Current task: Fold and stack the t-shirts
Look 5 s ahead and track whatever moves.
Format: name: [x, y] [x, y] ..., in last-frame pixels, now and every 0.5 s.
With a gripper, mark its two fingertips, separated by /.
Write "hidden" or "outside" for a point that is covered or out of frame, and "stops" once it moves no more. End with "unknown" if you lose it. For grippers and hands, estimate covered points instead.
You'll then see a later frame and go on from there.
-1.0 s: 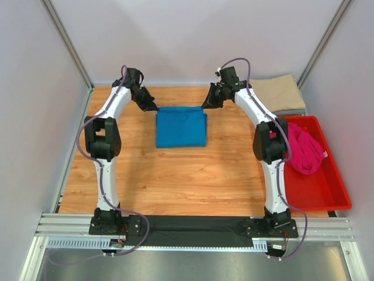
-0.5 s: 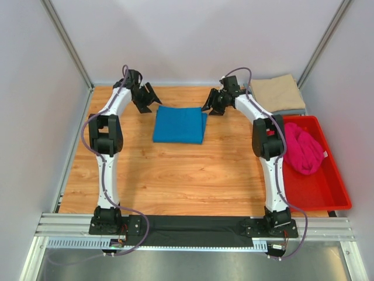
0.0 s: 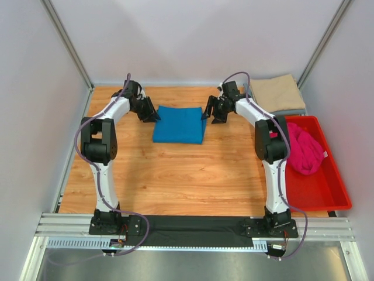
folded blue t-shirt: [179, 125] [178, 124] [177, 123] [176, 124] [176, 124] [178, 125] [178, 125] [178, 125] [176, 125] [174, 126] [197, 119]
robot's left gripper: [157, 121]/[160, 119] [159, 117]/[165, 114] [157, 114]/[163, 111] [153, 118]/[160, 113] [158, 122]/[166, 117] [157, 139]/[165, 135] [150, 145]/[158, 140] [140, 155]/[150, 150] [137, 157]/[147, 153] [138, 156]/[148, 151] [141, 157]/[150, 152]
robot's right gripper: [202, 119]/[212, 122] [195, 119]/[204, 122] [195, 117]/[200, 119] [196, 122]/[204, 125] [193, 115]/[194, 116] [194, 135]/[195, 136] [198, 114]/[208, 119] [196, 117]/[207, 121] [190, 123]/[199, 125] [195, 126]/[196, 126] [213, 115]/[213, 115]

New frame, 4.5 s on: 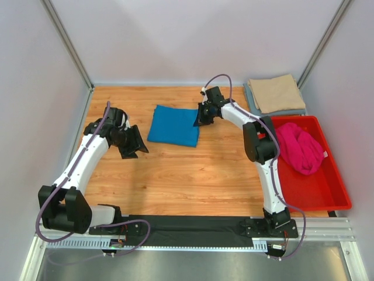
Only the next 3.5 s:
folded blue t-shirt: [174, 126] [199, 118] [223, 109] [251, 98] [271, 96] stops
robot's left gripper: [138, 156]/[148, 151] [141, 157]/[150, 152] [137, 169]/[147, 163] [138, 166]/[147, 160] [139, 154]/[150, 148] [148, 137]/[158, 133] [157, 139]/[172, 136] [151, 139]/[166, 137]
robot's right gripper: [196, 125]/[196, 125] [218, 113]/[218, 113] [246, 103]/[246, 103] [289, 81]/[293, 81] [293, 73]/[310, 80] [244, 86]/[264, 92] [232, 118]/[253, 125] [229, 120]/[249, 128]

